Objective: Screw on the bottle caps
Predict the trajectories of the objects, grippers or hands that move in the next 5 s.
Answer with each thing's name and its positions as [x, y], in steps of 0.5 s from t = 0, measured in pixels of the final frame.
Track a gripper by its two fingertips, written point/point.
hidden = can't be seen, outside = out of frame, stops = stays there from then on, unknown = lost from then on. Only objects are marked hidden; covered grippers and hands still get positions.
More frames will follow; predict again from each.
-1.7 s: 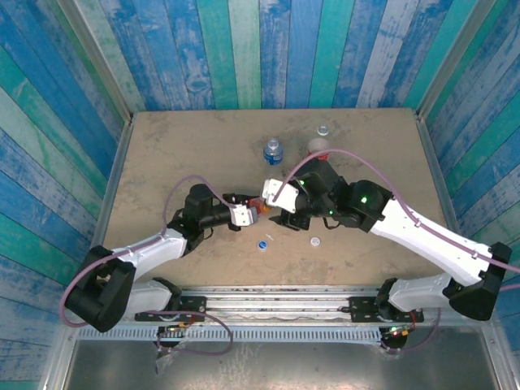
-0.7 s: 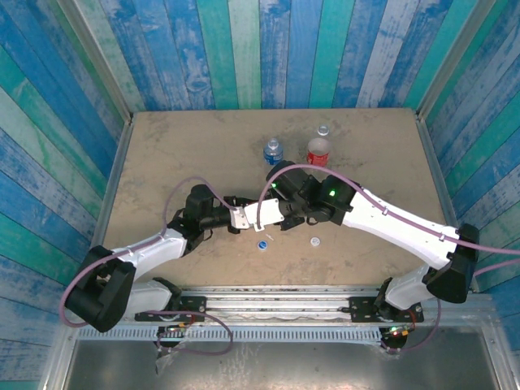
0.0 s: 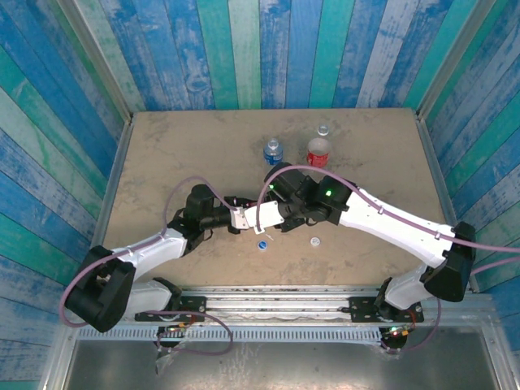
robot's right gripper: [270, 218]/[266, 206] [266, 213]/[268, 204] [268, 213]/[276, 202] [273, 222]/[270, 204] [271, 217]/[267, 204] [269, 216]/[267, 206] [265, 211]/[271, 205] [271, 212]/[280, 196] [272, 219]/[271, 201] [269, 212]/[268, 203] [267, 206]/[274, 202]

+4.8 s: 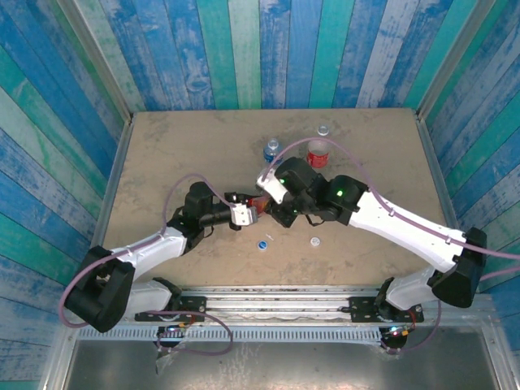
red-label bottle: [253, 204] [253, 204] [253, 205] [253, 205] [253, 205] [254, 204] [256, 204] [258, 203] [251, 188] [236, 164] [234, 163]
orange bottle cap: [266, 205] hidden hidden hidden hidden [266, 202] [265, 197] [265, 191] [253, 171] [233, 142] [232, 140]
robot's left gripper: [263, 199]/[265, 213] [264, 199]/[266, 213] [264, 200]/[266, 214] [264, 200]/[265, 214] [263, 202]/[264, 216] [264, 196]/[267, 211] [269, 190]/[272, 205] [269, 192]/[272, 208] [238, 182]/[256, 206] [213, 187]/[237, 202] [213, 188]/[237, 202]
robot's right gripper: [266, 208]/[271, 201] [266, 211]/[278, 196] [271, 215]/[270, 200] [272, 210]/[272, 203] [268, 213]/[273, 207] [271, 212]/[284, 196] [264, 207]/[273, 189] [257, 194]/[260, 187] [257, 175]/[263, 167] [229, 148]/[235, 143] [222, 148]/[234, 139]

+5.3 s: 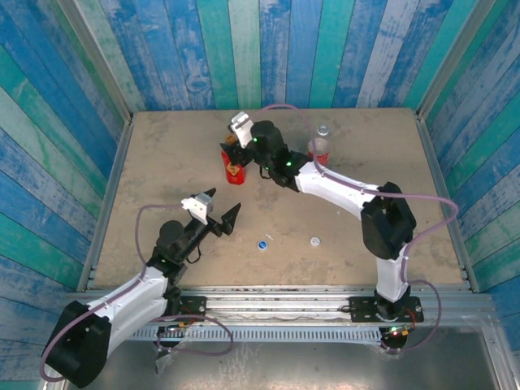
blue-label clear bottle: hidden [273, 156] [273, 156] [271, 164] [267, 179] [260, 185] [252, 192] stops
robot's left gripper: [216, 190]/[239, 204] [222, 190]/[244, 206] [225, 191]/[246, 208] [228, 191]/[248, 209] [240, 181]/[260, 199] [248, 179]/[265, 194] [249, 177]/[265, 193] [252, 180]/[264, 192] [246, 180]/[258, 191] stops
robot's right gripper: [222, 144]/[242, 128] [254, 134]/[277, 124] [261, 142]/[278, 137] [265, 144]/[272, 141] [259, 168]/[266, 163] [249, 180]/[255, 174] [247, 180]/[253, 174] [248, 179]/[254, 173] [258, 195]/[273, 177] [264, 245]/[272, 229] [259, 249]/[264, 238]

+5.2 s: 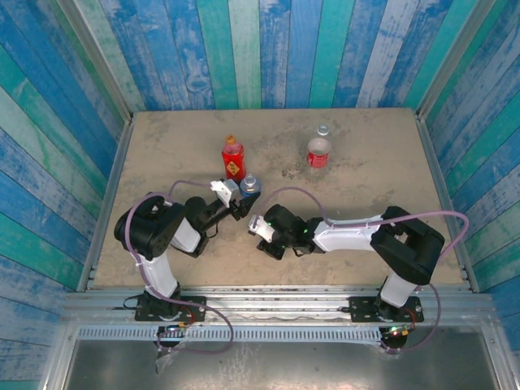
blue-label clear bottle: [250, 189] [254, 195] [258, 201] [262, 206] stops
robot's left gripper: [247, 180]/[258, 192] [247, 180]/[258, 193] [254, 188]/[264, 202] [262, 197]/[269, 211] stops
robot's right gripper: [259, 248]/[263, 239] [260, 248]/[263, 240] [260, 225]/[264, 218] [261, 194]/[267, 188] [261, 195]/[267, 189] [261, 194]/[267, 189] [260, 194]/[266, 189] [258, 196]/[265, 190] [259, 196]/[265, 191] [257, 194]/[266, 190] [260, 194]/[276, 179]

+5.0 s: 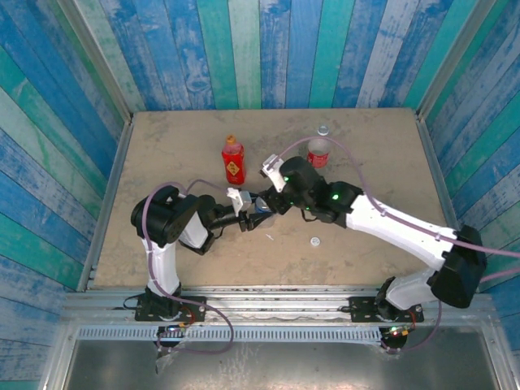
robot's left gripper: [266, 197]/[272, 213] [272, 205]/[274, 221] [272, 205]/[274, 222] [273, 205]/[275, 222] [272, 205]/[274, 221] [267, 200]/[273, 215] [265, 197]/[272, 212] [268, 202]/[273, 219] stops
robot's right gripper: [261, 194]/[277, 179] [281, 206]/[282, 187] [272, 210]/[268, 194] [270, 211]/[268, 200] [269, 209]/[268, 201] [263, 202]/[269, 196] [264, 201]/[277, 190] [272, 210]/[272, 192] [268, 208]/[267, 198] stops

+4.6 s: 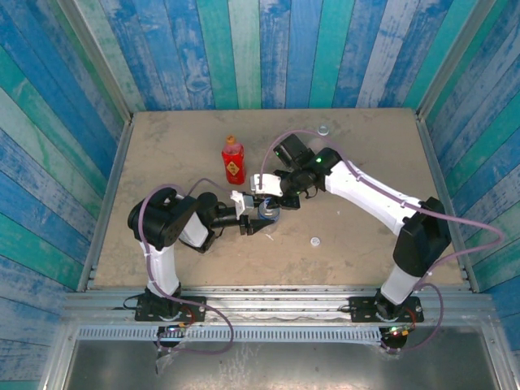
robot's left gripper: [270, 203]/[273, 221] [269, 202]/[273, 218] [268, 195]/[277, 209] [264, 193]/[273, 210] [266, 204]/[271, 223] [266, 207]/[271, 226] [265, 205]/[270, 224] [260, 194]/[267, 212] [265, 203]/[270, 221] [265, 205]/[270, 223] [264, 200]/[269, 218]
robot's right gripper: [268, 208]/[267, 198] [267, 205]/[268, 197] [266, 195]/[273, 190] [273, 199]/[284, 181] [287, 224]/[282, 207] [278, 222]/[272, 207] [274, 218]/[272, 209] [266, 205]/[276, 198] [279, 220]/[279, 198] [277, 221]/[272, 210] [271, 212]/[275, 205]

